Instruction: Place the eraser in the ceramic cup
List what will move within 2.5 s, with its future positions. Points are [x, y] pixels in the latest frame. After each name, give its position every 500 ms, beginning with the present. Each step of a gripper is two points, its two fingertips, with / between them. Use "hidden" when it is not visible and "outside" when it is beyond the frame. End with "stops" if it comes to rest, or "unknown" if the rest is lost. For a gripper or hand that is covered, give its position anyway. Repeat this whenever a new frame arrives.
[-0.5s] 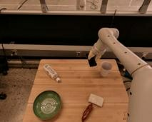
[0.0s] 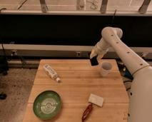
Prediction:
black eraser: [94, 60] [96, 59] [98, 59] [101, 60] [103, 62] [105, 63]
robot's right gripper: [95, 60]/[94, 60] [97, 60]/[96, 60] [98, 60]/[97, 60] [102, 61]/[101, 61] [107, 64]/[102, 62] [113, 66]/[100, 60]

